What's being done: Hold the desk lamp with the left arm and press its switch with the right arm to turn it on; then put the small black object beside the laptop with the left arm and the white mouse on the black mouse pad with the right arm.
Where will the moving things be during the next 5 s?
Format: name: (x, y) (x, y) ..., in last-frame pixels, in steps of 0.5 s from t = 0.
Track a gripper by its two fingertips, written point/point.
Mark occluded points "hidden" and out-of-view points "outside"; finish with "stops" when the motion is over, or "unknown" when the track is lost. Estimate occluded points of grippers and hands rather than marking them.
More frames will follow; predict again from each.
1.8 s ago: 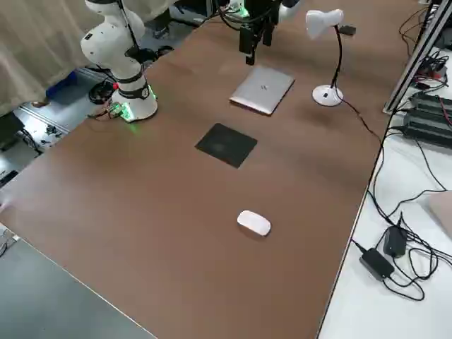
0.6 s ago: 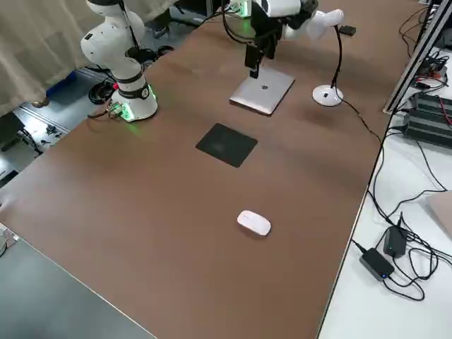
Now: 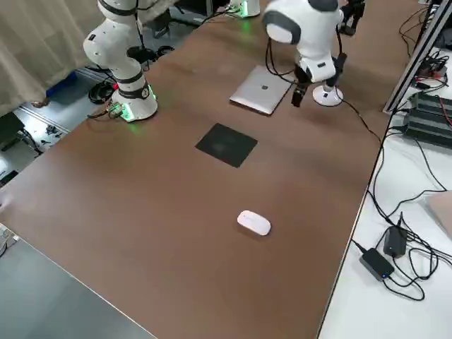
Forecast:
left gripper: (296, 106)/(308, 88) (304, 97)/(314, 81) (312, 88)/(321, 75) (316, 88)/(324, 77) (317, 95)/(325, 84) (317, 98)/(324, 89) (318, 100)/(322, 93) (318, 100)/(321, 96) (319, 96)/(322, 93) (320, 93)/(323, 90) (321, 92)/(324, 90)
right gripper: (343, 32)/(352, 32) (338, 40)/(349, 40) (333, 48)/(345, 48) (331, 53)/(343, 54) (333, 57)/(344, 58) stops

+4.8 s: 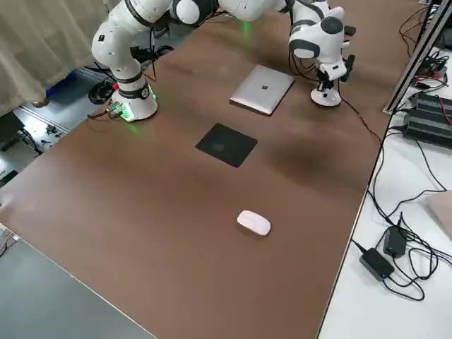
left gripper: (321, 91)/(323, 89) (322, 93)/(325, 92) (323, 95)/(326, 94) (323, 96)/(326, 94) (323, 96)/(326, 95) (323, 96)/(326, 94) (323, 96)/(326, 94) (321, 100)/(325, 97) (311, 123)/(318, 114) (301, 146)/(311, 130) (290, 171)/(302, 150)

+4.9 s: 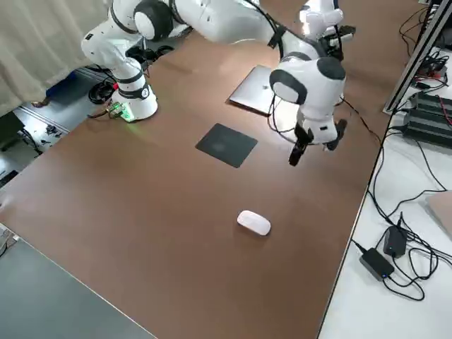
white computer mouse: (254, 222) (254, 222) (254, 222) (254, 222) (254, 222) (254, 222) (254, 195) (255, 160) (244, 146) (232, 145) (230, 145)
left gripper: (293, 165)/(306, 143) (276, 196)/(288, 175) (260, 227)/(270, 208) (254, 234)/(264, 215) (251, 236)/(261, 215) (251, 234)/(259, 216) (251, 205)/(260, 188) (252, 169)/(261, 154) (241, 153)/(249, 140) (228, 152)/(236, 139) (226, 152)/(235, 139)
right gripper: (328, 57)/(340, 59) (335, 42)/(347, 42) (342, 28)/(355, 25) outside outside outside outside outside outside outside (354, 16)/(360, 4)

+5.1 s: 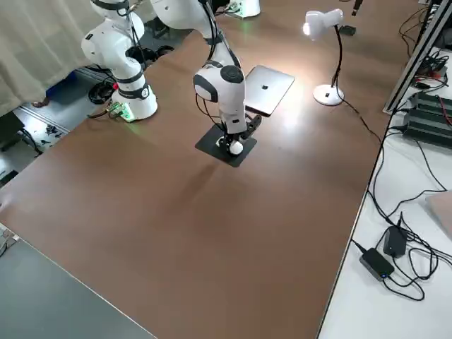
small black box: (347, 30) (347, 30) (347, 30) (347, 30) (344, 31) (331, 37) (317, 42) (305, 48) (299, 57) (295, 64) (295, 64)
left gripper: (225, 153)/(234, 138) (238, 129)/(249, 112) (251, 105)/(263, 86) (262, 83)/(275, 64) (265, 76)/(281, 57) (263, 79)/(279, 60) (261, 82)/(278, 62) (259, 84)/(276, 65) (257, 86)/(274, 66) stops
right gripper: (354, 16)/(360, 4) (351, 22)/(357, 11) (347, 28)/(353, 19) (345, 32)/(350, 26) (342, 34)/(347, 27) (329, 39)/(333, 32) (315, 44)/(320, 37) (303, 50)/(308, 43) (296, 60)/(302, 52) (291, 68)/(297, 60) outside

